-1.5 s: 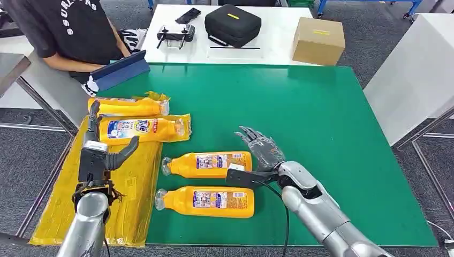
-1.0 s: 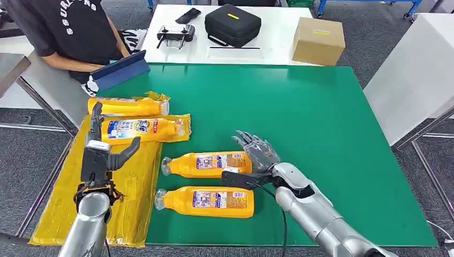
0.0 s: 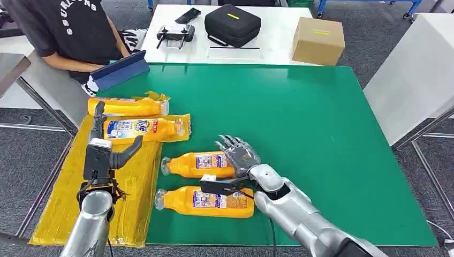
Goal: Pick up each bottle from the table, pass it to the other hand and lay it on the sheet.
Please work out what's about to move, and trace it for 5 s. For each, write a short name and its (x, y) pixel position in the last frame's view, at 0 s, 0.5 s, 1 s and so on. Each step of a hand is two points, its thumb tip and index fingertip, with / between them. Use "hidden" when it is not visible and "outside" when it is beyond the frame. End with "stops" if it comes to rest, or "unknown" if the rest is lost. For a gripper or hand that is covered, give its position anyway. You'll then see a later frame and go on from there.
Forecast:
orange detergent bottle: (209, 165) (211, 163) (213, 161) (212, 151) (208, 129) (221, 114) (229, 102) (217, 103) (206, 103) (198, 98) (191, 94)
left robot hand: (140, 137)/(102, 102) (141, 136)/(102, 101) (141, 134)/(103, 101) (141, 135)/(103, 102) (140, 138)/(104, 105) (167, 132)/(135, 92) (191, 126)/(164, 81) (208, 119)/(176, 84) (220, 114)/(186, 87) (219, 115)/(189, 86) (218, 116)/(191, 85)
right robot hand: (221, 177)/(216, 143) (224, 177)/(220, 144) (226, 176)/(224, 145) (229, 169)/(227, 138) (234, 152)/(230, 116) (227, 143)/(237, 109) (221, 136)/(241, 103) (216, 135)/(231, 99) (211, 135)/(221, 95) (206, 136)/(215, 94) (202, 137)/(210, 92)

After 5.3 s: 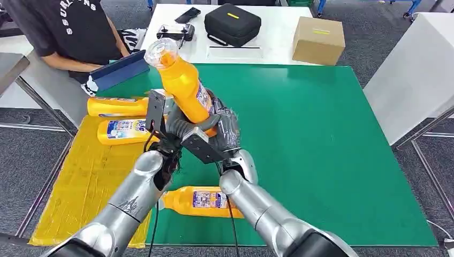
orange detergent bottle: (187, 91) (182, 102) (180, 107) (179, 109) (177, 108) (175, 104) (174, 104) (174, 104) (173, 104) (168, 106) (158, 105)
left robot hand: (218, 117)/(193, 85) (210, 118)/(186, 83) (201, 115)/(177, 79) (191, 109)/(167, 73) (183, 103)/(160, 67) (180, 98)/(160, 64) (179, 97)/(165, 68) (178, 97)/(166, 72) (179, 97)/(167, 72) (179, 97)/(166, 74) (168, 93)/(154, 72)
right robot hand: (199, 137)/(206, 91) (194, 138)/(202, 98) (192, 139)/(201, 103) (193, 141)/(202, 105) (193, 140)/(201, 103) (192, 135)/(200, 98) (191, 135)/(199, 97) (190, 135)/(198, 97) (188, 137)/(195, 96) (182, 141)/(191, 93) (184, 137)/(199, 90)

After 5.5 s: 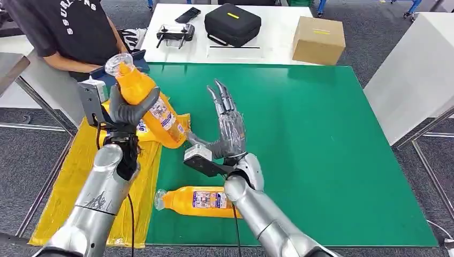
orange detergent bottle: (148, 104) (106, 94) (98, 100) (108, 111) (123, 128) (122, 133) (121, 138) (121, 141) (124, 140) (132, 148) (136, 154)
dark smartphone: hidden hidden hidden (128, 33) (138, 28) (147, 25) (156, 23) (161, 22) stops
left robot hand: (157, 89)/(141, 70) (124, 89)/(89, 69) (122, 99)/(99, 72) (133, 116)/(121, 85) (150, 134)/(149, 106) (149, 138)/(148, 110) (148, 142)/(146, 115) (148, 146)/(144, 114) (149, 142)/(141, 106) (152, 135)/(138, 99) (149, 128)/(127, 93)
right robot hand: (186, 133)/(208, 87) (204, 131)/(242, 85) (233, 141)/(282, 99) (238, 148)/(286, 106) (236, 152)/(281, 109) (236, 155)/(280, 111) (236, 157)/(278, 114) (233, 160)/(270, 116) (229, 166)/(254, 120) (229, 168)/(248, 121) (228, 171)/(242, 123)
human hand on the left: outside outside outside (119, 34)/(131, 40) (126, 38)/(134, 38) (111, 26)/(119, 25) (97, 14)/(103, 12) (88, 7)/(94, 5) outside outside outside

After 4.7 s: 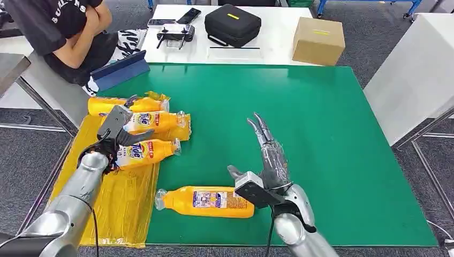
left robot hand: (153, 132)/(136, 97) (145, 126)/(121, 90) (144, 125)/(118, 91) (144, 125)/(114, 91) (143, 125)/(110, 92) (140, 123)/(107, 92) (136, 126)/(103, 98) (137, 129)/(106, 101) (139, 131)/(108, 104) (140, 133)/(109, 106) (142, 135)/(112, 108)
right robot hand: (229, 168)/(248, 119) (228, 174)/(239, 126) (224, 180)/(228, 133) (221, 186)/(216, 139) (217, 192)/(205, 146) (222, 212)/(213, 173) (224, 228)/(218, 187) (237, 218)/(232, 177) (239, 214)/(236, 172) (237, 215)/(232, 172) (233, 215)/(225, 173)

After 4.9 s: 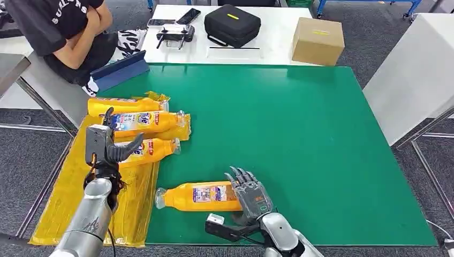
orange detergent bottle: (206, 197) (206, 193) (206, 188) (206, 186) (204, 173) (213, 150) (221, 132) (214, 113) (210, 98) (211, 89) (212, 81)
left robot hand: (142, 135)/(112, 108) (143, 135)/(114, 108) (145, 135)/(115, 108) (145, 135)/(116, 108) (143, 135)/(113, 109) (143, 134)/(115, 108) (150, 129)/(123, 101) (161, 115)/(136, 79) (171, 107)/(147, 66) (180, 110)/(158, 67) (196, 115)/(177, 70)
right robot hand: (233, 216)/(226, 173) (232, 211)/(225, 172) (230, 206)/(224, 171) (229, 204)/(224, 171) (227, 193)/(225, 158) (232, 175)/(240, 140) (234, 160)/(250, 125) (225, 143)/(242, 109) (220, 130)/(237, 96) (222, 121)/(239, 87) (217, 116)/(237, 84)

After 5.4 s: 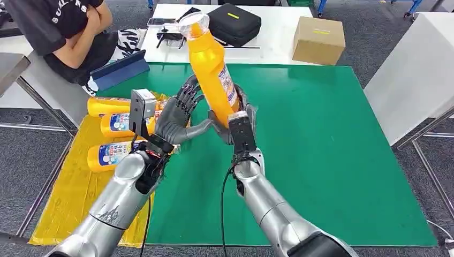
orange detergent bottle: (214, 74) (197, 84) (178, 103) (168, 114) (164, 119) (153, 117) (134, 103) (107, 96) (105, 100) (127, 111) (142, 124)
left robot hand: (211, 121)/(196, 75) (211, 120)/(189, 82) (202, 126)/(183, 86) (196, 131)/(180, 94) (193, 134)/(179, 104) (183, 129)/(170, 104) (163, 111)/(148, 89) (135, 98)/(115, 80) (121, 106)/(102, 82) (130, 127)/(123, 93) (141, 141)/(145, 107)
right robot hand: (210, 114)/(233, 84) (199, 132)/(219, 93) (184, 144)/(200, 107) (177, 151)/(190, 114) (175, 155)/(185, 116) (173, 162)/(181, 120) (170, 173)/(176, 127) (172, 177)/(179, 127) (189, 174)/(204, 123) (210, 175)/(231, 126) (219, 177)/(243, 131)
human hand on the left: outside outside outside outside outside outside outside outside outside (95, 24)/(103, 24) (113, 45)/(121, 49)

